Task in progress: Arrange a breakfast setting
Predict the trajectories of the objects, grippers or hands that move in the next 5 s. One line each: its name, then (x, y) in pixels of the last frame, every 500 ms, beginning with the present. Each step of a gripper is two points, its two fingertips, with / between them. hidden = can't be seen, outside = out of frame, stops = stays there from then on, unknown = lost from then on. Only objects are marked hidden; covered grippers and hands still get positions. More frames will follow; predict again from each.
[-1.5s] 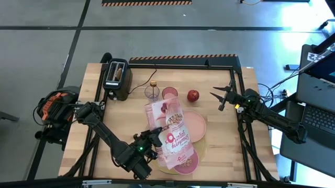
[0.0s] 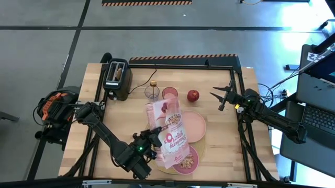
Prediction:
pink cereal bag: (169, 133) (169, 132) (169, 132) (169, 131) (167, 130) (166, 128) (165, 130) (165, 134) (163, 132) (156, 103) (154, 101)
robot's left gripper: (161, 127)/(158, 127) (161, 126)/(158, 126) (161, 126)/(158, 126) (161, 125)/(158, 125) (158, 123)/(156, 124) (157, 122)/(155, 123) (155, 125)/(154, 126) (151, 126)/(150, 128) (145, 123)/(145, 126) (134, 106)/(136, 110) (136, 106)/(137, 108)

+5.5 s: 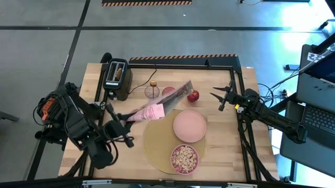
pink cereal bag: (160, 104) (184, 118) (199, 79) (203, 54) (202, 52) (203, 58) (204, 59) (204, 59) (203, 59) (199, 61) (192, 65)
robot's left gripper: (139, 113)/(140, 115) (157, 113)/(157, 115) (176, 72)/(176, 73) (188, 49)/(188, 50) (184, 51)/(184, 51) (186, 56)/(186, 56) (186, 56)/(186, 57) (185, 56)/(185, 57) (185, 52)/(184, 54) (181, 44)/(179, 49) (176, 43)/(173, 48)
robot's right gripper: (211, 92)/(213, 88) (211, 92)/(213, 88) (211, 91)/(213, 87) (213, 89)/(215, 85) (221, 79)/(227, 73) (218, 77)/(226, 65) (204, 72)/(211, 59) (200, 68)/(203, 62) (199, 67)/(201, 63) (200, 67)/(202, 64) (197, 71)/(197, 67)

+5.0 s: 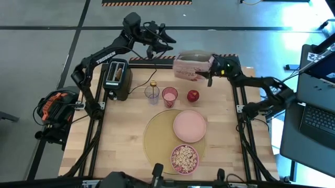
robot's left gripper: (176, 43)/(173, 48) (174, 50)/(170, 55) (174, 50)/(170, 55) (174, 51)/(170, 56) (175, 53)/(170, 58) (175, 52)/(170, 57) (153, 56)/(148, 64) (148, 85)/(146, 92) (126, 64)/(130, 68) (118, 70)/(121, 72) (118, 73)/(120, 75)
robot's right gripper: (197, 71)/(197, 67) (192, 70)/(192, 67) (193, 70)/(193, 66) (194, 69)/(194, 62) (197, 66)/(197, 56) (207, 59)/(208, 45) (201, 89)/(200, 76) (198, 98)/(200, 87) (196, 100)/(197, 88) (196, 103)/(196, 91) (196, 103)/(196, 91)

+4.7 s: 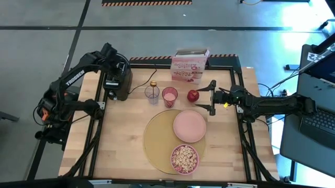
slice of toast: hidden hidden (120, 66) (135, 75) (153, 86) (172, 97) (172, 98) (172, 99) (171, 99) (179, 107) (188, 117)
robot's left gripper: (117, 71)/(120, 73) (118, 75)/(119, 75) (115, 70)/(116, 70) (129, 75)/(129, 76) (155, 94)/(155, 95) (163, 96)/(163, 97) (163, 97)/(163, 98) (163, 98)/(162, 101) (162, 96)/(161, 101) (160, 91)/(159, 100) (160, 91)/(159, 101)
robot's right gripper: (196, 103)/(196, 91) (196, 103)/(196, 91) (196, 103)/(196, 90) (198, 100)/(198, 86) (191, 106)/(190, 91) (178, 106)/(177, 95) (178, 99)/(178, 99) (178, 99)/(178, 99) (177, 98)/(177, 98) (189, 99)/(189, 99) (206, 107)/(206, 107)

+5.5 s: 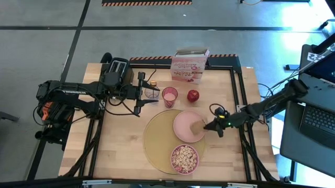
robot's right gripper: (204, 127)/(204, 127) (204, 128)/(204, 128) (200, 131)/(200, 131) (200, 132)/(201, 131) (200, 133)/(201, 130) (200, 133)/(201, 127) (200, 122)/(202, 113) (198, 102)/(203, 94) (194, 99)/(199, 90) (185, 101)/(190, 91) (185, 100)/(189, 91)

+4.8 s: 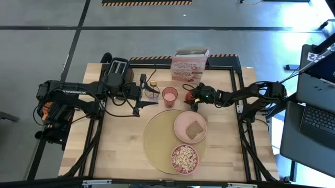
red apple: (191, 97) (191, 100) (190, 109) (187, 116) (185, 119) stops
robot's left gripper: (160, 94)/(159, 103) (160, 94)/(159, 103) (160, 94)/(159, 103) (160, 94)/(159, 103) (160, 94)/(159, 103) (160, 94)/(159, 103) (160, 94)/(159, 103) (161, 88)/(160, 97) (163, 83)/(166, 90) (158, 72)/(161, 79) (149, 70)/(150, 75)
robot's right gripper: (185, 100)/(189, 92) (186, 99)/(189, 89) (184, 114)/(185, 104) (180, 120)/(181, 110) (180, 124)/(180, 113) (181, 127)/(180, 115) (183, 126)/(180, 113) (184, 111)/(184, 94) (183, 106)/(184, 89) (182, 103)/(185, 87) (182, 102)/(185, 86)

